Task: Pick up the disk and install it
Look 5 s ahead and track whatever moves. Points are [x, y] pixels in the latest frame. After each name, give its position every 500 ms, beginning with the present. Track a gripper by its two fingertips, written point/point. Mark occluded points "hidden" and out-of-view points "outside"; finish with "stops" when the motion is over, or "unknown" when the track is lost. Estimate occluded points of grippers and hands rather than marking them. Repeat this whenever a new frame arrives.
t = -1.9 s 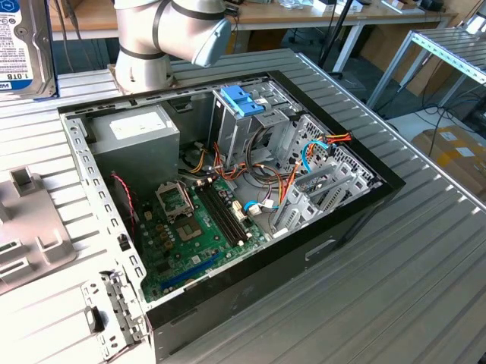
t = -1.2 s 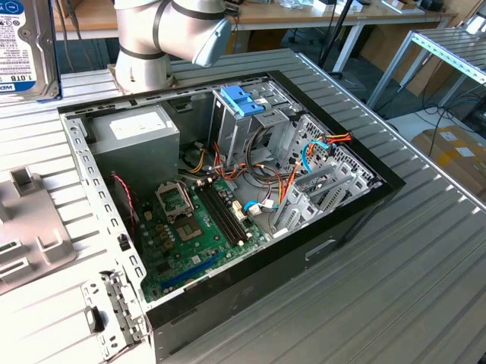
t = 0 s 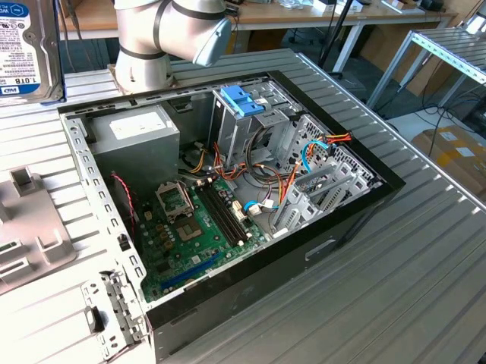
hard disk in blue caddy: [4, 37] [5, 38] [6, 39] [7, 40] [8, 42] [9, 43] [11, 44] [12, 45] [14, 46] [16, 48] [17, 49]

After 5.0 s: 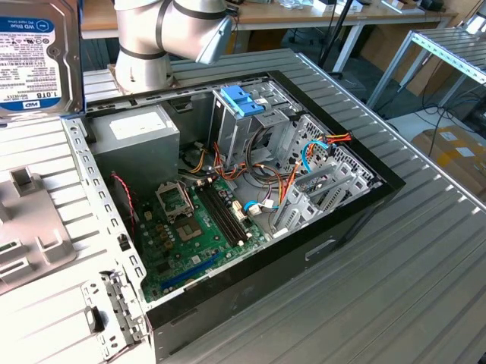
hard disk in blue caddy: [17, 49] [19, 50] [21, 51] [24, 52] [27, 55] [30, 57] [34, 59] [37, 61] [39, 63] [41, 64] [44, 65]
gripper: outside outside outside outside outside outside outside outside outside outside/[2, 48] outside/[5, 50]

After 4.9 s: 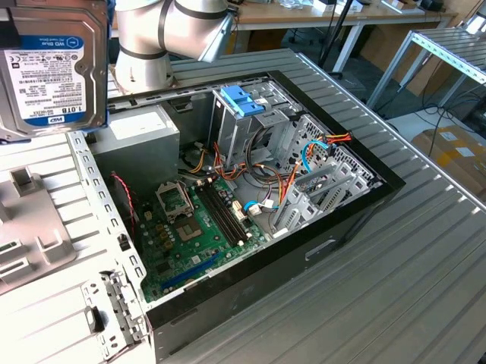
hard disk in blue caddy: [43, 65] [45, 66] [49, 68] [53, 71] [60, 75] [66, 79] [72, 83] [78, 87] [85, 91] [90, 95] [94, 98]
gripper: outside/[5, 49] outside/[7, 51] [1, 32]/[10, 52] [5, 34]/[14, 54] [8, 35]/[17, 56] [30, 46]/[40, 68] [37, 50]/[47, 71] [42, 52]/[52, 74] [48, 56]/[59, 78] [52, 63]/[63, 84] [58, 67]/[69, 88]

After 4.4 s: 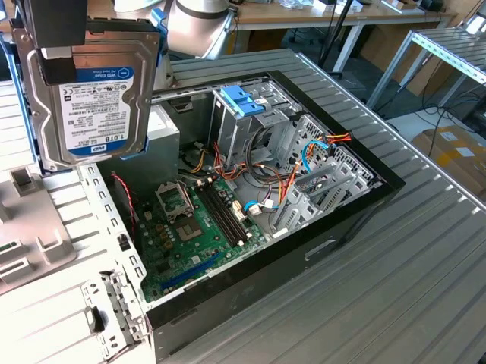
hard disk in blue caddy: [90, 94] [93, 98] [97, 101] [100, 105] [103, 108] [105, 111] [108, 114] [110, 117] [113, 120] [115, 123] [118, 126]
gripper: [51, 62]/[62, 83] [57, 66]/[68, 87] [61, 70]/[72, 91] [65, 75]/[77, 97] [68, 77]/[79, 100] [70, 80]/[82, 103] [72, 83]/[84, 105] [75, 86]/[88, 109] [78, 89]/[90, 113] [80, 93]/[93, 116] [83, 96]/[96, 120]

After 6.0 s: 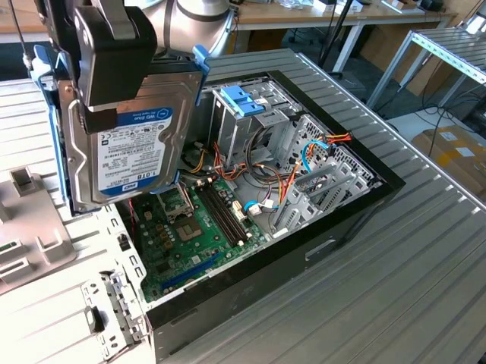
hard disk in blue caddy: [125, 134] [127, 138] [130, 142] [132, 145] [134, 148] [137, 151] [139, 154] [142, 157] [144, 161] [147, 164] [149, 167]
gripper: [89, 105]/[103, 130] [93, 110]/[107, 135] [95, 113]/[109, 139] [98, 116]/[112, 142] [100, 119]/[114, 145] [102, 123]/[117, 149] [104, 126]/[119, 152] [107, 129]/[122, 156] [110, 134]/[126, 161] [113, 137]/[128, 165] [115, 141]/[131, 169]

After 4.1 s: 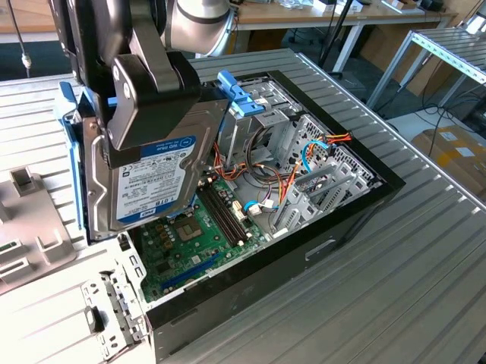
hard disk in blue caddy: [145, 162] [147, 165] [150, 168] [152, 171] [155, 174] [158, 177] [161, 181] [164, 185] [167, 189] [177, 187] [187, 185]
gripper: [111, 135]/[126, 162] [113, 138]/[129, 166] [116, 142]/[132, 170] [118, 145]/[135, 174] [122, 149]/[138, 178] [124, 153]/[141, 182] [128, 158]/[145, 187] [131, 161]/[148, 191] [134, 165]/[152, 196] [145, 165]/[163, 195] [158, 162]/[176, 191]

